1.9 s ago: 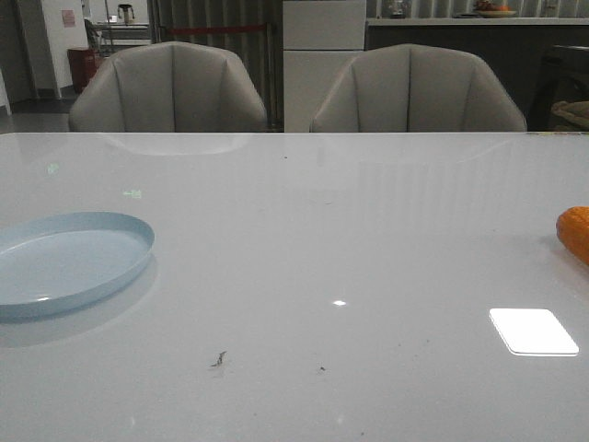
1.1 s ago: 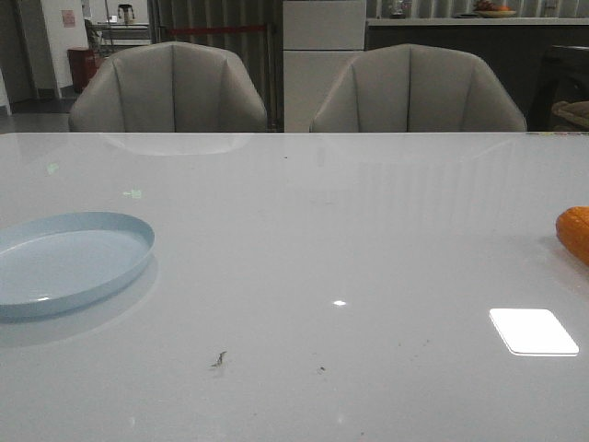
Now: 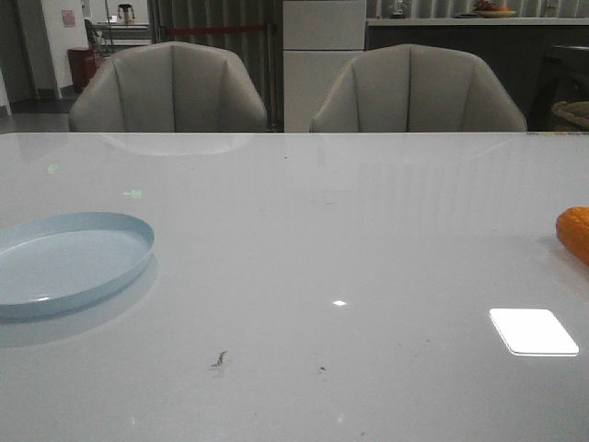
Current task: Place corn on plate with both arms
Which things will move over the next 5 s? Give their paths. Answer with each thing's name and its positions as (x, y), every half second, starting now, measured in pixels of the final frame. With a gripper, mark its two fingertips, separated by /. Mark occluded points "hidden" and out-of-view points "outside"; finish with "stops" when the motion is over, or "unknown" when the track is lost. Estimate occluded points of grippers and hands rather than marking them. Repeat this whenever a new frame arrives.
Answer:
light blue plate: (55, 264) (55, 264) (55, 264) (55, 264) (55, 264) (53, 262) (94, 177) (247, 175) (304, 252) (306, 260) (306, 260)
robot's left gripper: outside outside outside outside outside outside (13, 174)/(24, 171) (178, 156)/(188, 152) (228, 249)/(239, 246) (221, 208)/(252, 200) outside

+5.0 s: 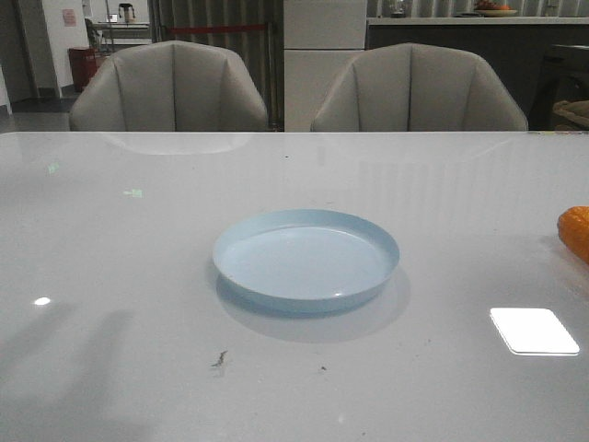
orange corn cob: (583, 237) (583, 237) (583, 237) (583, 237) (583, 237) (534, 209) (446, 160) (380, 147) (350, 196) (321, 245) (320, 246)
robot's right gripper: outside outside outside outside (559, 249)/outside (555, 255)/outside (456, 127)/(499, 121) (290, 183)/(332, 174) (270, 241)/(316, 228) (279, 161)/(328, 154) outside

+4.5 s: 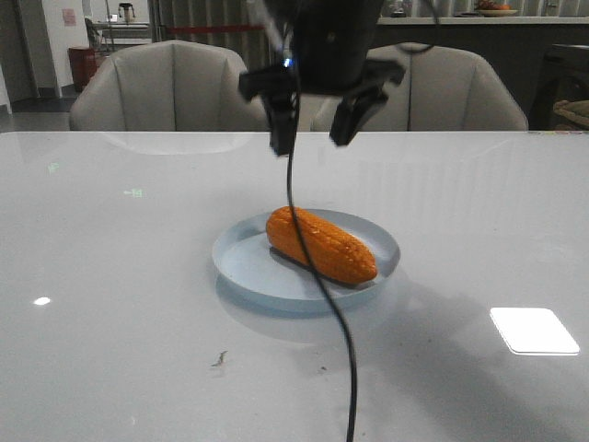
robot's right gripper: (280, 157)/(329, 151) outside outside outside outside outside outside outside outside outside outside

